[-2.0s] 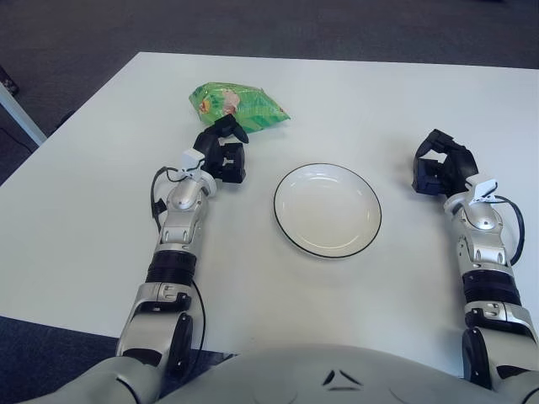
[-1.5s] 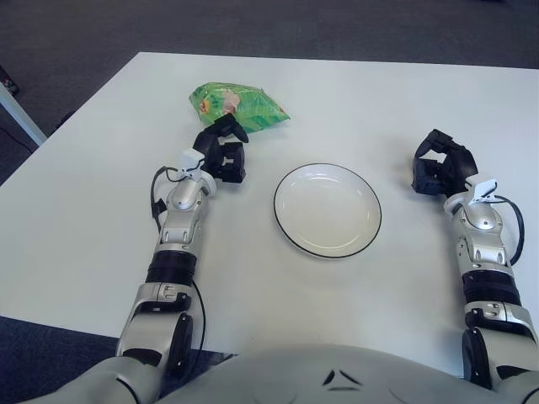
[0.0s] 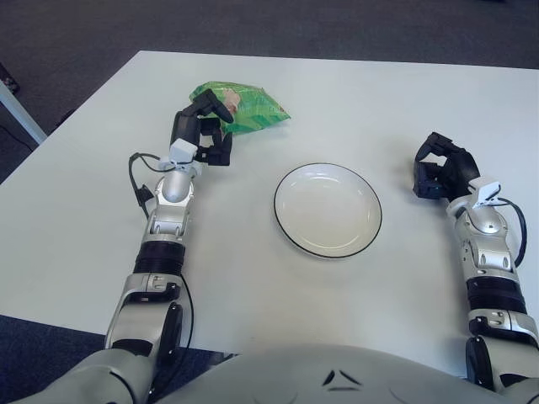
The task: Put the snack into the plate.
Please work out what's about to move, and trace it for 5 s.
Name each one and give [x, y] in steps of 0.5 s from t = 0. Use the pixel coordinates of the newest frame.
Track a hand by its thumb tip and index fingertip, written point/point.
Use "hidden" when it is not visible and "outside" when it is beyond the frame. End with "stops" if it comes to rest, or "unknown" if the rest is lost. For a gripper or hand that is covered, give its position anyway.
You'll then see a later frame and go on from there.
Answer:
left: [230, 133]/[232, 121] [236, 110]/[235, 95] [234, 98]/[232, 82] [253, 74]/[248, 52] [259, 82]/[255, 46] [255, 88]/[252, 50] [249, 95]/[247, 59] [246, 102]/[240, 72] [239, 115]/[234, 83] [229, 132]/[228, 93] [225, 131]/[225, 93]
right: [417, 164]/[417, 159] [417, 163]/[416, 158] [415, 162]/[414, 157] [412, 161]/[411, 156] [408, 161]/[408, 156] [403, 165]/[403, 160] [402, 167]/[401, 162] stops

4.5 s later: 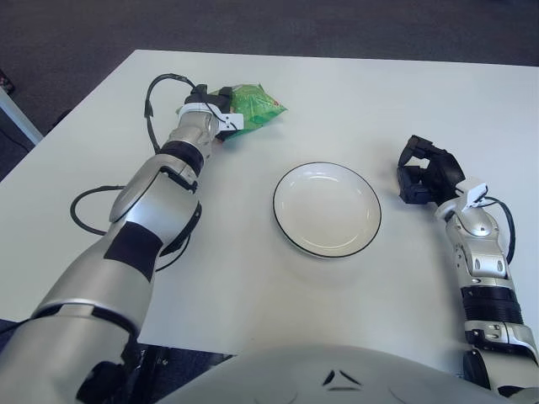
green snack bag: [232, 110] [229, 109] [226, 107] [224, 106] [224, 104] [238, 86] [277, 62] [319, 71] [342, 105] [346, 147] [335, 179]
left: [229, 132]/[228, 93] [225, 131]/[225, 93] [221, 129]/[222, 93] [217, 127]/[219, 91] [216, 125]/[219, 86] [226, 108]/[236, 64] [260, 80]/[276, 36] [296, 79]/[321, 40] [310, 104]/[345, 71] [311, 140]/[351, 116] [304, 167]/[344, 152]
right: [401, 169]/[400, 164] [400, 168]/[399, 163] [400, 167]/[399, 162] [399, 166]/[399, 161] [399, 165]/[399, 160] [400, 163]/[401, 158] [402, 161]/[403, 156] [404, 158]/[405, 154] stops

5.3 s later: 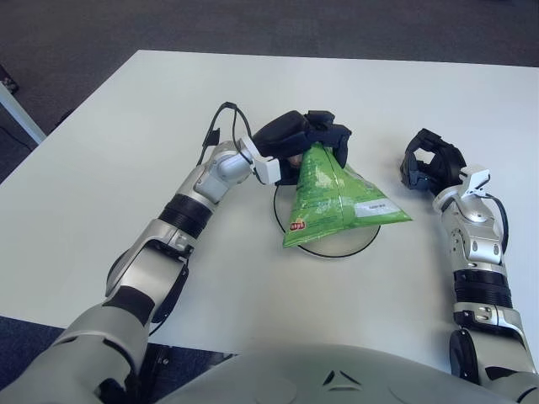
green snack bag: [328, 191] [323, 199] [319, 198] [314, 198] [309, 199] stops
white plate with dark rim: [328, 210] [325, 205] [322, 202] [318, 200] [314, 198] stops
left: [302, 176]/[342, 166] [299, 181]/[337, 175] [292, 189]/[338, 176] [284, 198]/[339, 178] [275, 202]/[343, 176] [268, 190]/[348, 159] [264, 171]/[350, 128] [259, 152]/[339, 92] [256, 105]/[304, 50] [241, 53]/[253, 26] [226, 103]/[231, 89]
right: [406, 156]/[407, 151] [407, 156]/[407, 151] [407, 155]/[407, 151] [408, 154]/[408, 150] [408, 154]/[408, 149] [409, 152]/[409, 148] [409, 150]/[409, 145] [409, 148]/[408, 144] [411, 146]/[410, 143] [413, 146]/[412, 142] [419, 145]/[418, 141]

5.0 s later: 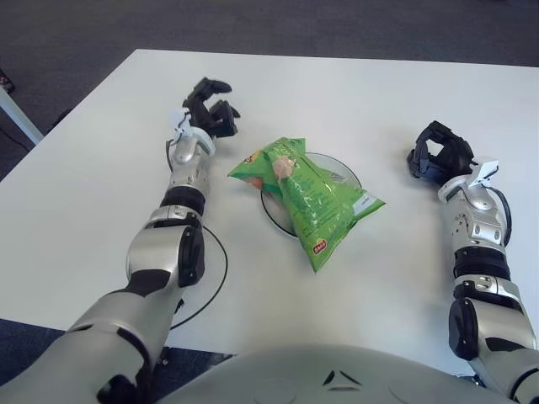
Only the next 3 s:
left: [226, 103]/[231, 89] [222, 106]/[227, 102] [221, 114]/[226, 109] [221, 122]/[225, 116] [220, 130]/[223, 123] stops

